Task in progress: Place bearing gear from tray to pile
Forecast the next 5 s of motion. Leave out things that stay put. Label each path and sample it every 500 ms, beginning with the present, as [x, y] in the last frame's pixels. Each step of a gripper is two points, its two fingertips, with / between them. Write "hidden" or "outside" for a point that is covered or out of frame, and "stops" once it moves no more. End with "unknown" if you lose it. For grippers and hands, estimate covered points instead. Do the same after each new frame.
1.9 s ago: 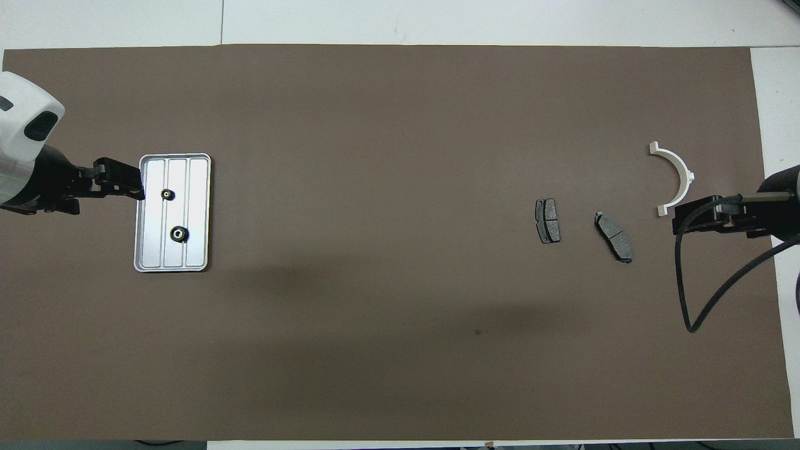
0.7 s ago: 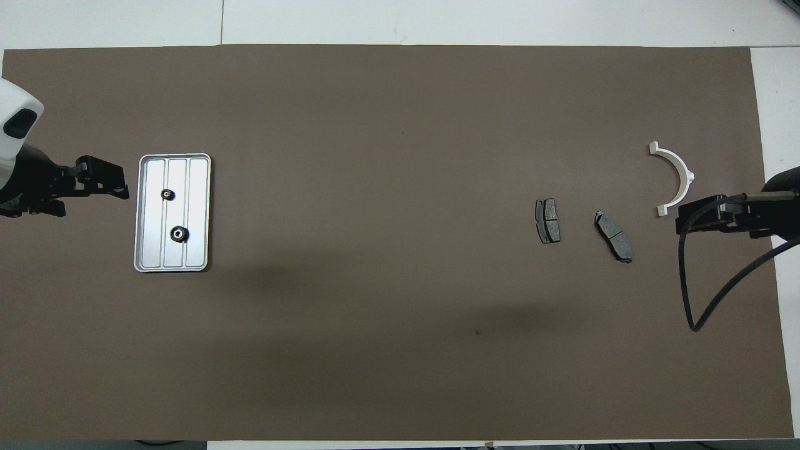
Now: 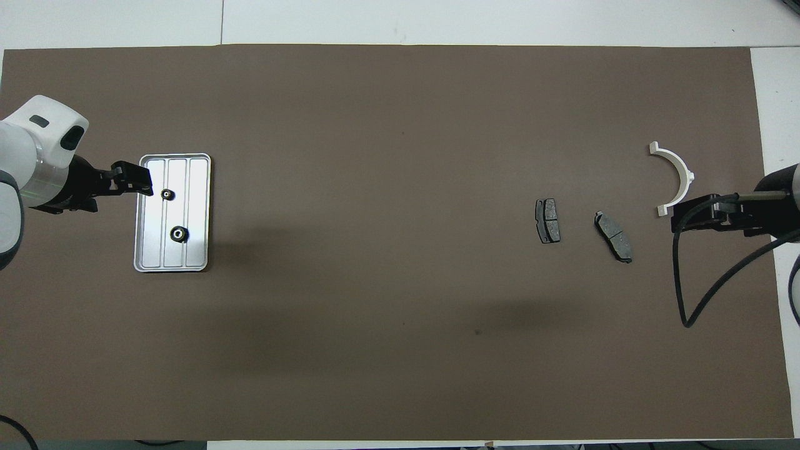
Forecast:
robot's left gripper: [146, 189]/[94, 204] [169, 211]/[123, 224] [183, 220]/[145, 231] [190, 228]/[159, 236] [190, 228]/[162, 234] [191, 230]/[164, 236] [187, 231]/[172, 234] [197, 211]/[181, 216] [289, 205]/[273, 213] [397, 207]/[381, 216] [424, 212]/[411, 220]

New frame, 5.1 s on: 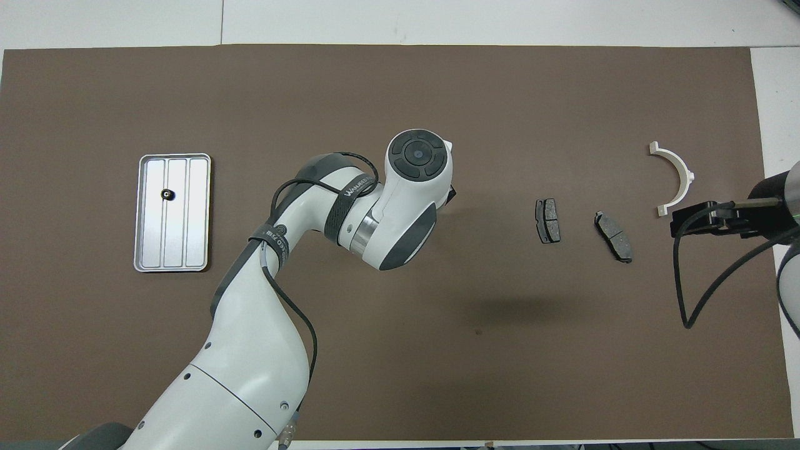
robot's left gripper: [426, 212]/[412, 220] [428, 217]/[415, 225] [429, 220]/[416, 228] [432, 214]/[403, 232] [387, 179]/[352, 204] [294, 173]/[254, 190] [206, 173]/[167, 183] [183, 187]/[150, 193] [163, 194]/[135, 199] [167, 193]/[139, 198] [173, 191]/[145, 197]
robot's right gripper: [741, 230]/[676, 229] [741, 230]/[676, 229] [742, 230]/[677, 230] [742, 230]/[677, 230] [737, 209]/[673, 210] [677, 163]/[620, 166] [565, 154]/[513, 155] [477, 186]/[428, 183] [442, 208]/[396, 205] [443, 224]/[399, 223] [440, 232]/[397, 235]

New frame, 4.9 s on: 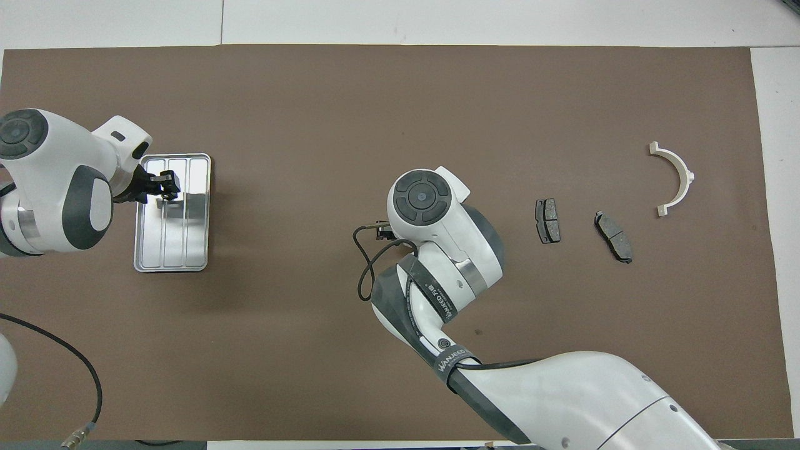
robot's left gripper: [172, 192]/[144, 197] [174, 190]/[151, 195] [176, 191]/[153, 196] [177, 191]/[155, 196] [172, 192]/[162, 195] [173, 189]/[162, 192] [244, 191]/[233, 195] [341, 199]/[331, 206] [420, 218]/[411, 225] [429, 218]/[421, 225] [431, 220]/[423, 226]
robot's right gripper: [439, 232]/[396, 234] [451, 227]/[409, 230] [455, 224]/[413, 227] [453, 224]/[411, 228] [451, 226]/[409, 230] [437, 227]/[418, 229] [450, 213]/[434, 214] [559, 162]/[543, 166] [629, 155]/[613, 161] [627, 161]/[612, 167] [623, 164]/[609, 170]

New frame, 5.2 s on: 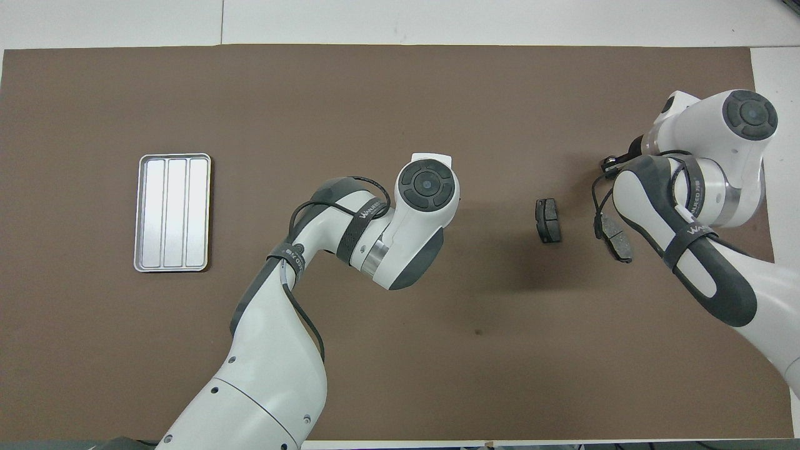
robot's left gripper: [434, 217]/[419, 229] [421, 188]/[388, 219] [307, 146]/[265, 182] [157, 164]/[99, 194] [108, 211]/[44, 234] [120, 214]/[56, 232] [119, 209]/[56, 225] [124, 211]/[61, 225] stops
robot's right gripper: [621, 165]/[607, 170] [620, 166]/[605, 171] [615, 159]/[579, 168] [528, 182]/[488, 186] [448, 219]/[407, 222] [445, 218]/[405, 221] [450, 222]/[413, 224] [459, 230]/[423, 233] [451, 234]/[414, 237] [449, 230]/[414, 233] [447, 228]/[412, 230]

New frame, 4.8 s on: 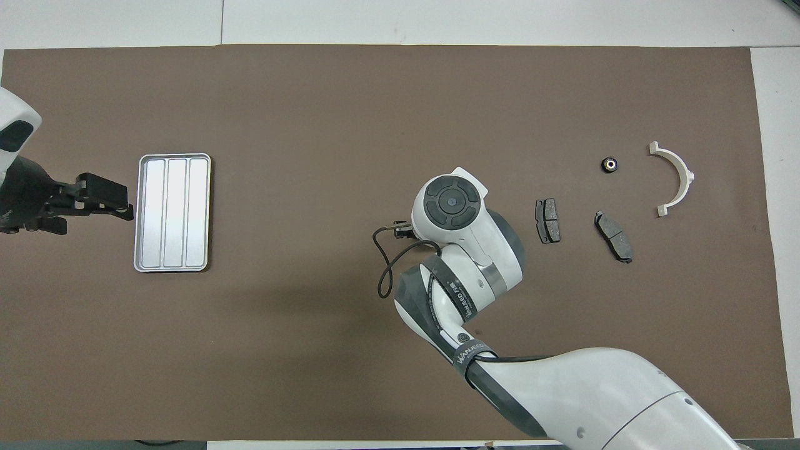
robot's right gripper: [448, 229]/[413, 232] [447, 225]/[412, 228] [448, 222]/[413, 225] [441, 222]/[416, 224] [437, 219]/[426, 220] [512, 170]/[500, 172] [576, 153]/[565, 157] [589, 159]/[579, 163] [586, 171]/[576, 175] [592, 166]/[569, 174] [618, 135]/[576, 147]

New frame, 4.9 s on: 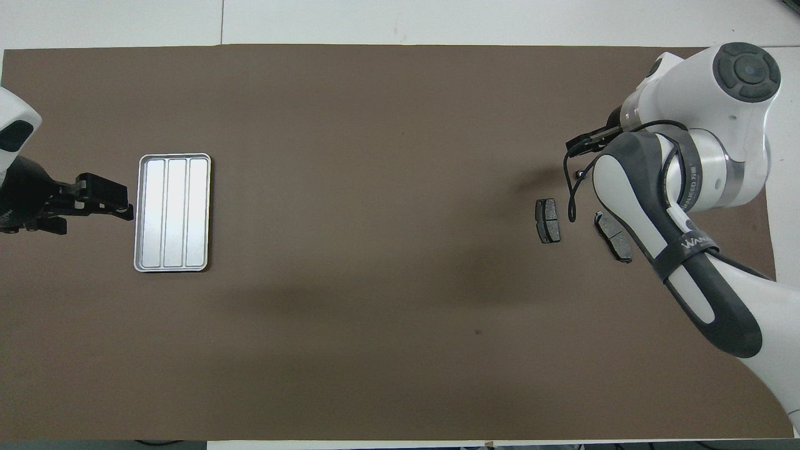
robot's right gripper: [616, 138]/[574, 150] [653, 129]/[605, 142] [719, 161]/[659, 173] [733, 179]/[670, 187] [765, 188]/[692, 200] [765, 207]/[693, 220] [766, 205]/[695, 216] [763, 193]/[691, 203] [779, 201]/[707, 208] [780, 208]/[708, 215] [778, 210]/[707, 217]

